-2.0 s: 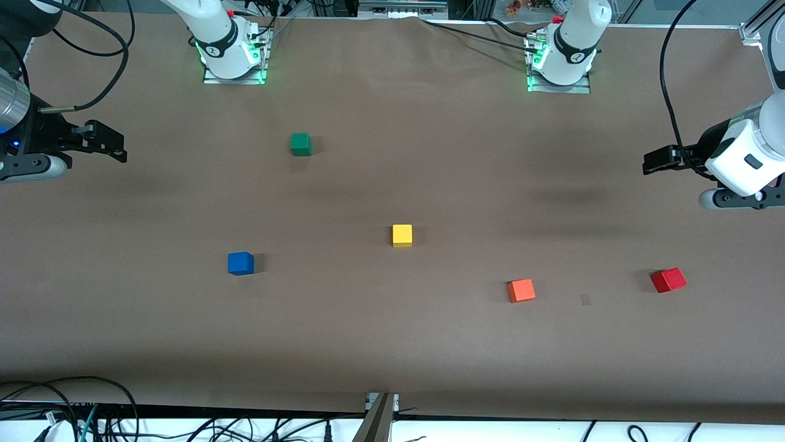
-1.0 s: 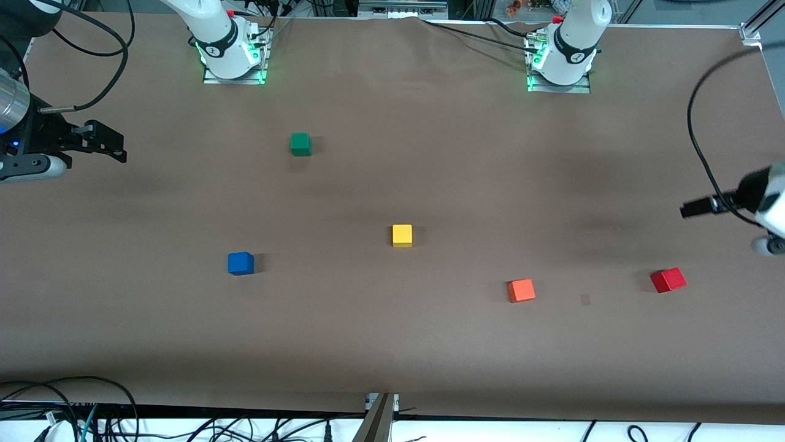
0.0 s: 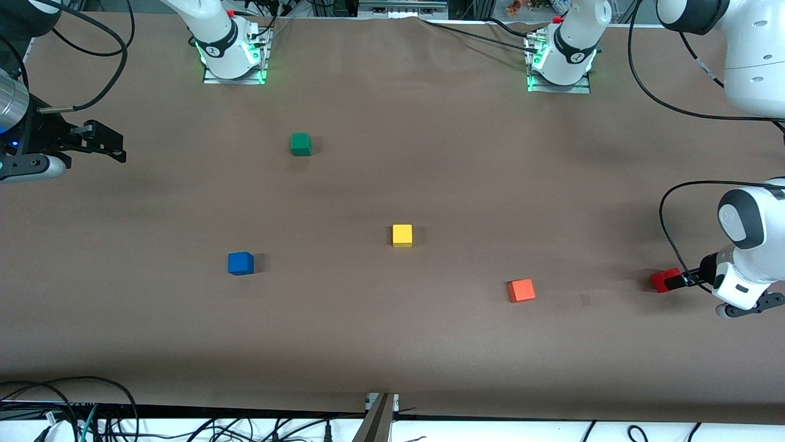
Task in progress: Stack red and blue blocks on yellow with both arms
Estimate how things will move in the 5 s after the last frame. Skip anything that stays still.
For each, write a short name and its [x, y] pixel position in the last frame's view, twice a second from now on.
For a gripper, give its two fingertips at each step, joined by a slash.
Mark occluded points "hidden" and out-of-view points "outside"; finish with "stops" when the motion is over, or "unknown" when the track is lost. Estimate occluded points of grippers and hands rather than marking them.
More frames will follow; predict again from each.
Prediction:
red block: [669, 280] [669, 280] [669, 280] [629, 280] [588, 280] [547, 280] [492, 260] [437, 238] [406, 227] stops
robot's left gripper: [668, 285]/[700, 276] [658, 286]/[690, 277] [658, 282]/[689, 274] [662, 280]/[680, 275] [635, 294]/[654, 291] [540, 276]/[562, 277] [429, 230]/[451, 231] [403, 220]/[423, 222] [396, 223]/[416, 224] stops
robot's right gripper: [72, 163]/[122, 158] [72, 163]/[122, 158] [72, 163]/[122, 158] [73, 163]/[122, 158] [73, 163]/[122, 158] [77, 166]/[126, 161] [122, 194]/[165, 186] [181, 250]/[218, 239] [210, 258]/[243, 250] [217, 261]/[248, 253] [225, 261]/[252, 254]

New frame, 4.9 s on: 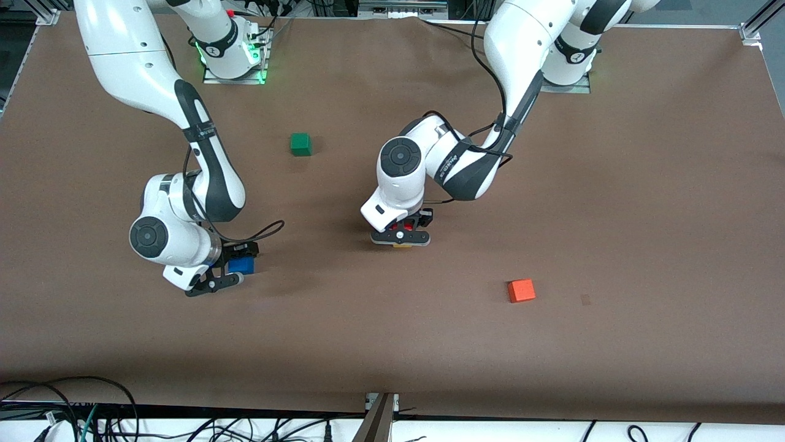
blue block: [240, 263] [238, 263] [236, 263] [236, 262] [244, 258] [304, 244] [394, 223] [404, 222] stops
robot's left gripper: [392, 226]/[412, 227] [393, 226]/[413, 227] [391, 225]/[411, 226] [387, 227]/[415, 228] [399, 239]/[435, 236] [494, 257]/[538, 251] [632, 239]/[684, 234] [676, 191]/[725, 191] [659, 184]/[707, 185] stops
robot's right gripper: [223, 261]/[252, 254] [230, 260]/[249, 255] [227, 264]/[246, 259] [217, 258]/[238, 253] [217, 255]/[238, 251] [288, 238]/[311, 237] [389, 220]/[411, 222] [391, 226]/[412, 227] [390, 220]/[411, 221] stops

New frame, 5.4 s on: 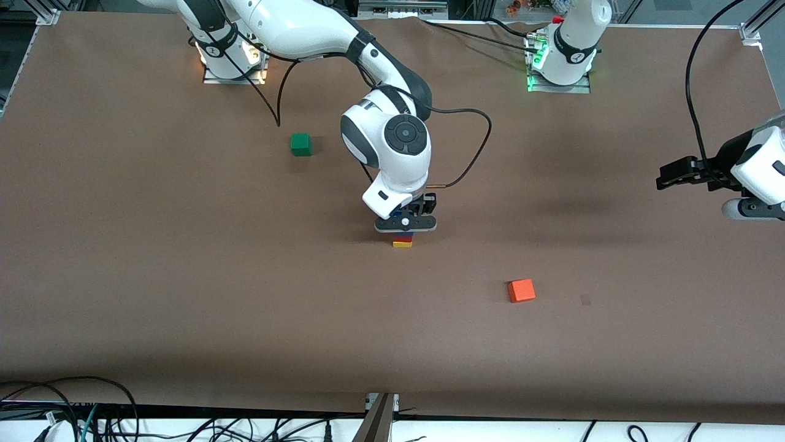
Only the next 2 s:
robot's right gripper: [390, 217]/[415, 217] [368, 221]/[406, 223] [243, 239]/[283, 252] [144, 207]/[185, 218] [95, 163]/[135, 170]

